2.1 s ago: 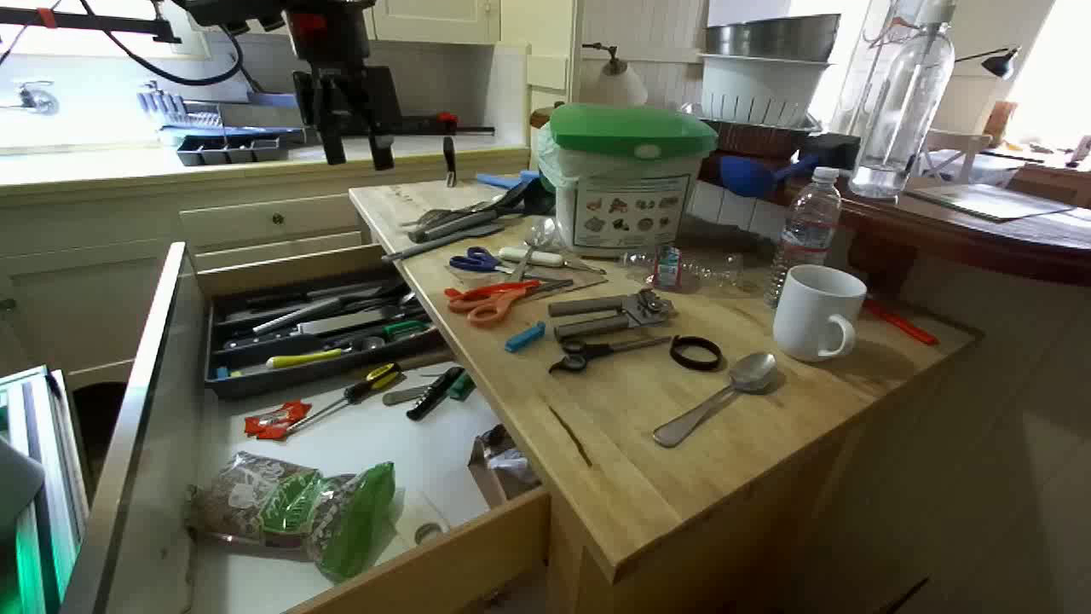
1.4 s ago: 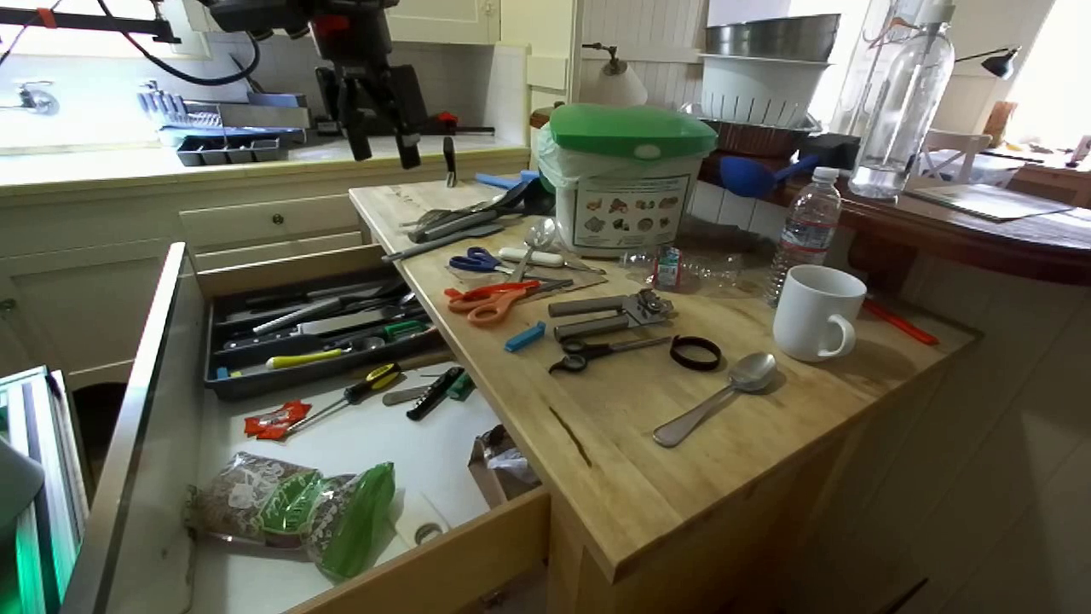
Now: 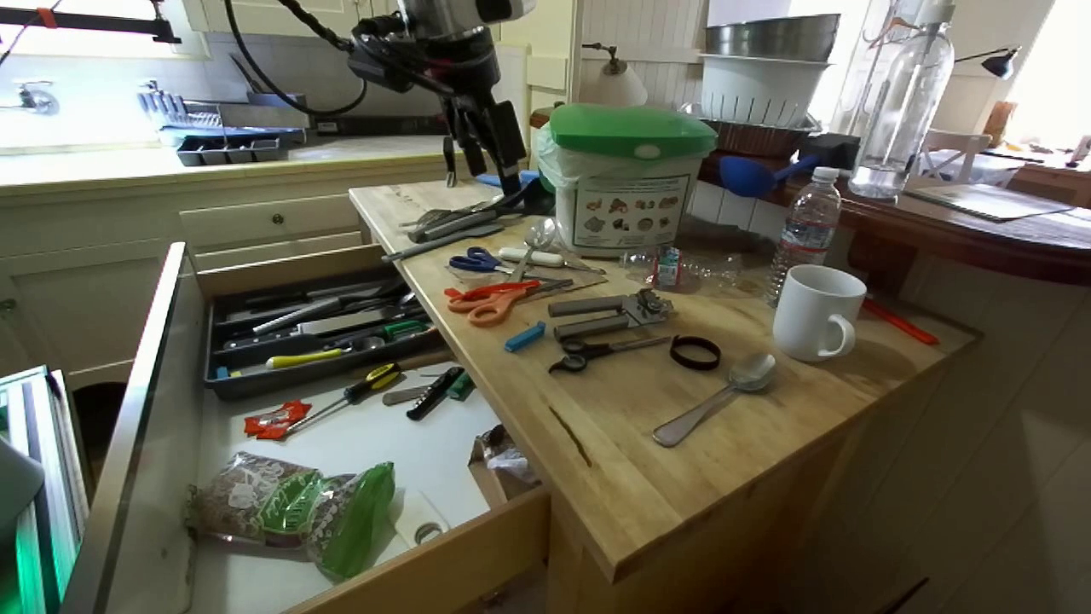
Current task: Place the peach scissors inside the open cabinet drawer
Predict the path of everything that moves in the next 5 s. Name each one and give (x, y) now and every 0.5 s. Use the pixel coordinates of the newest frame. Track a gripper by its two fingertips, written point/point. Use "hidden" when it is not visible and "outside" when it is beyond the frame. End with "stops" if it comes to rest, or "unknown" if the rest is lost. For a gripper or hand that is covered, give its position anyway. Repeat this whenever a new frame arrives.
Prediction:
gripper: (512, 191)/(480, 175) (512, 221)/(482, 202) (515, 252)/(490, 227) (535, 284)/(511, 259) (539, 306)/(517, 281) (541, 309)/(519, 285) (543, 313)/(522, 290) (537, 320)/(518, 298) (538, 327)/(524, 307) (535, 322)/(526, 307) (536, 315)/(532, 309)

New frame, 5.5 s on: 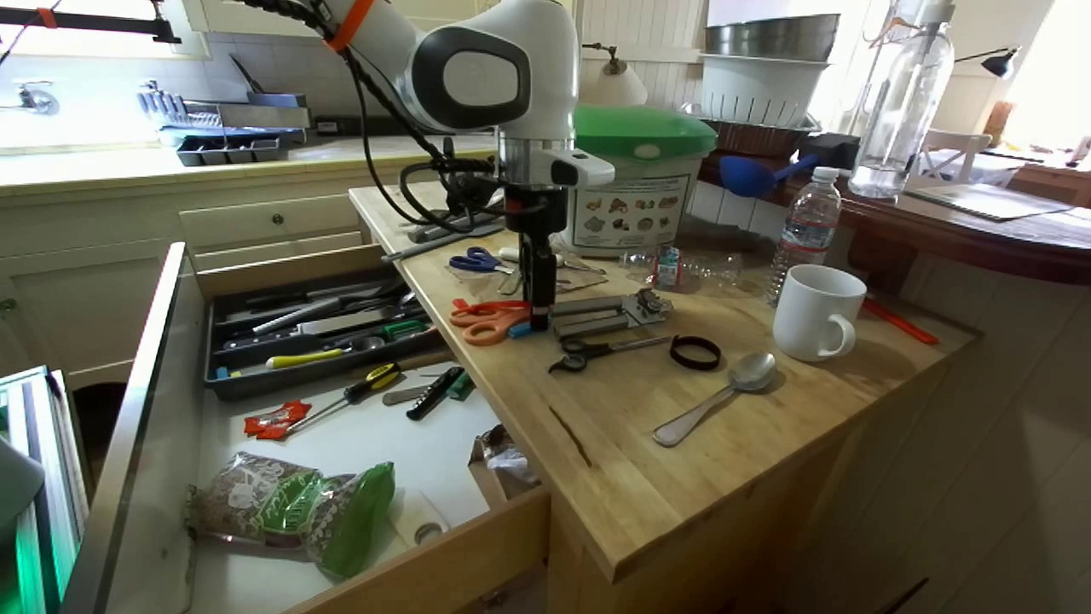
gripper: (540, 331)/(531, 310) (531, 335)/(523, 309) (522, 308)/(507, 279) (521, 304)/(497, 271) (527, 311)/(501, 276) (527, 321)/(501, 285) (534, 330)/(509, 291) (530, 326)/(508, 293) (535, 325)/(517, 297) (537, 324)/(526, 305) (537, 317)/(533, 310)

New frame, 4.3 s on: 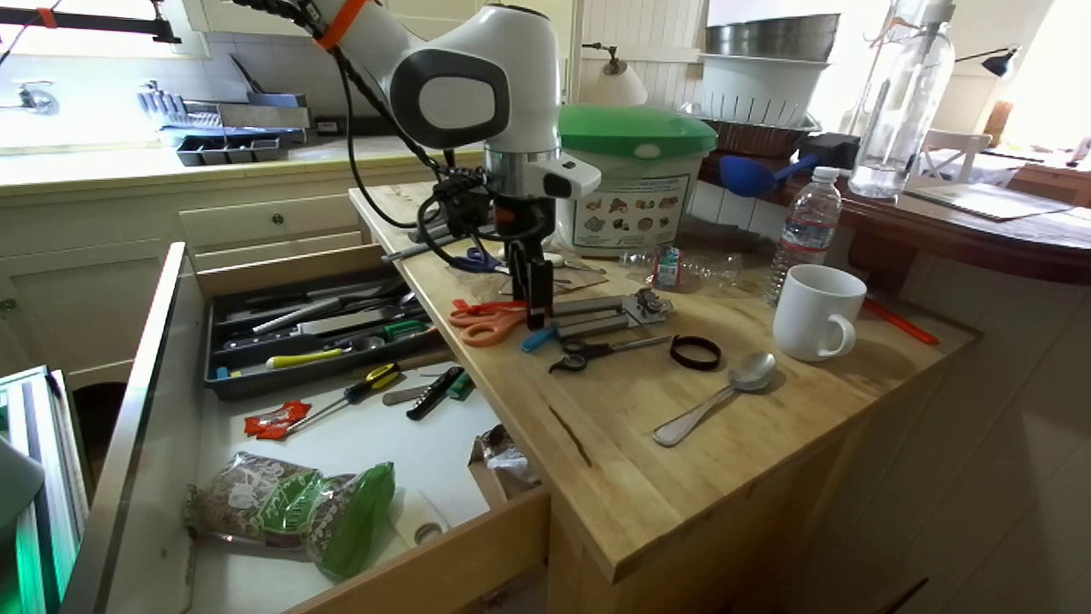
peach scissors: (506, 321) (504, 319) (500, 312) (487, 277) (478, 312) (477, 319) (477, 319) (477, 319) (477, 319) (479, 321) (482, 327)
red-orange plastic tool: (499, 307) (498, 305) (495, 299) (482, 267) (479, 302) (479, 309) (479, 309) (479, 309) (479, 309) (482, 311) (486, 316)
gripper: (536, 328)/(521, 303) (538, 318)/(532, 308) (532, 313)/(527, 306) (520, 277)/(515, 271) (510, 274)/(506, 269) (501, 279)/(499, 276) (492, 311)/(478, 292) (511, 313)/(490, 285) (506, 336)/(493, 308) (514, 344)/(505, 315) (516, 359)/(513, 327)

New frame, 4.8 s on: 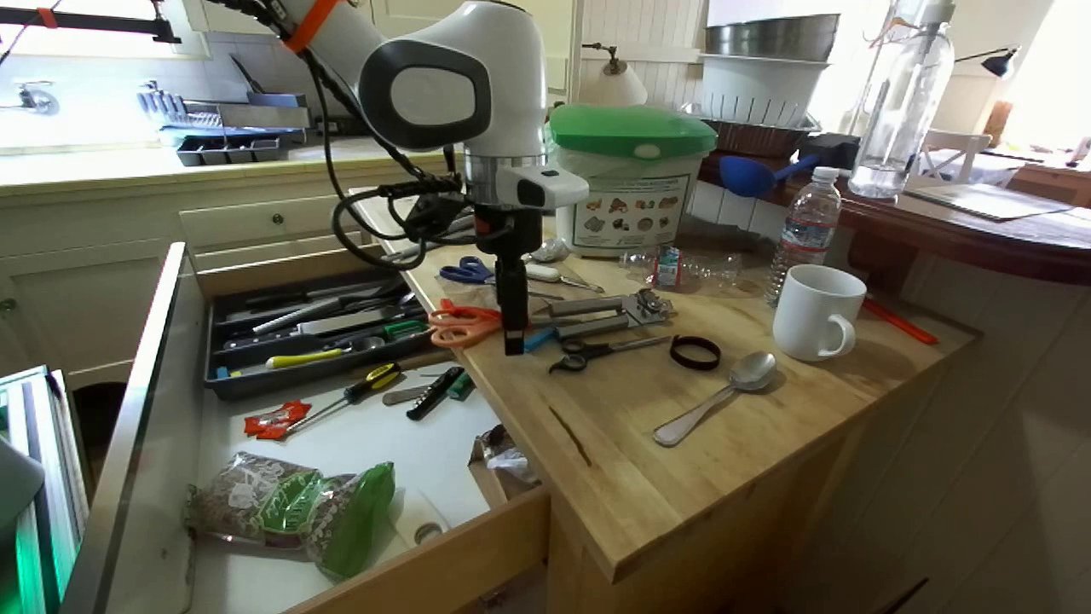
gripper: (516, 354)/(511, 323) (516, 362)/(515, 330) (516, 365)/(518, 334) (518, 367)/(518, 336) (524, 358)/(515, 331) (526, 352)/(520, 337) (525, 344)/(521, 333) (488, 302)/(482, 292) (504, 305)/(496, 295) (521, 335)/(500, 309) (525, 343)/(506, 313)

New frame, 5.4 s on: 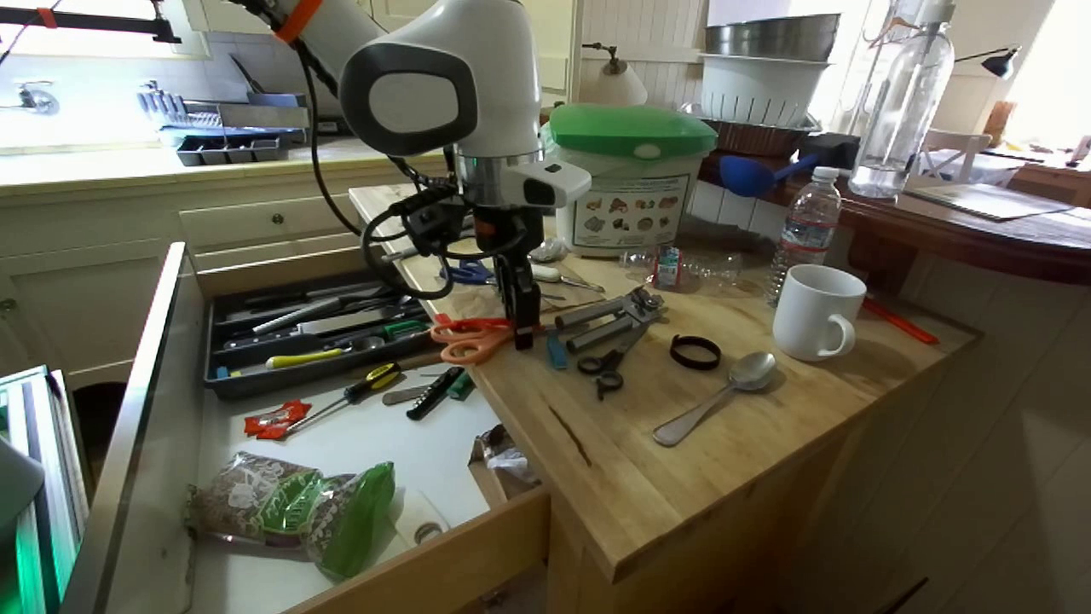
peach scissors: (488, 339) (492, 339) (450, 329) (403, 317) (360, 315) (339, 317) (320, 343) (313, 359) (313, 369) (315, 378) (332, 389)
red-orange plastic tool: (488, 324) (492, 326) (439, 315) (381, 304) (333, 305) (315, 313) (287, 335) (283, 349) (286, 358) (291, 366) (314, 376)
gripper: (525, 348)/(516, 332) (529, 342)/(525, 334) (498, 320)/(493, 312) (441, 304)/(432, 296) (394, 309)/(381, 305) (367, 303)/(352, 302) (348, 328)/(333, 324) (348, 356)/(336, 350) (340, 374)/(334, 366) (340, 379)/(334, 371) (364, 382)/(358, 375)

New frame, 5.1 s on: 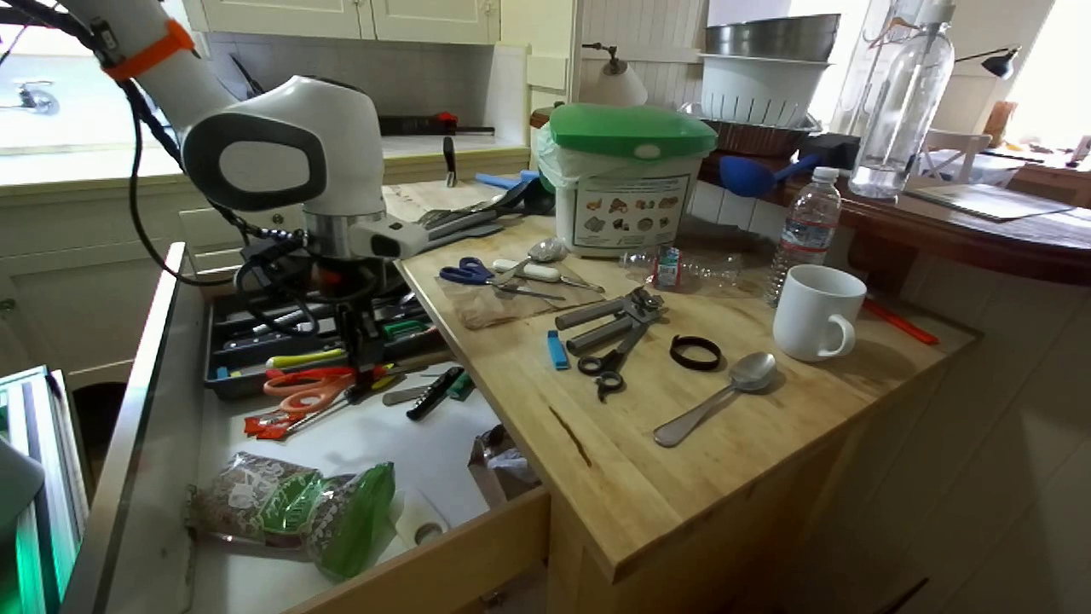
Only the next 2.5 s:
peach scissors: (334, 391) (342, 413) (358, 439) (367, 445) (375, 449) (377, 452)
red-orange plastic tool: (317, 377) (344, 398) (359, 424) (370, 432) (377, 435) (378, 438)
gripper: (366, 384)/(361, 377) (378, 411)/(376, 402) (385, 441)/(386, 431) (392, 447)/(394, 437) (398, 452)/(401, 441) (382, 460)/(389, 428)

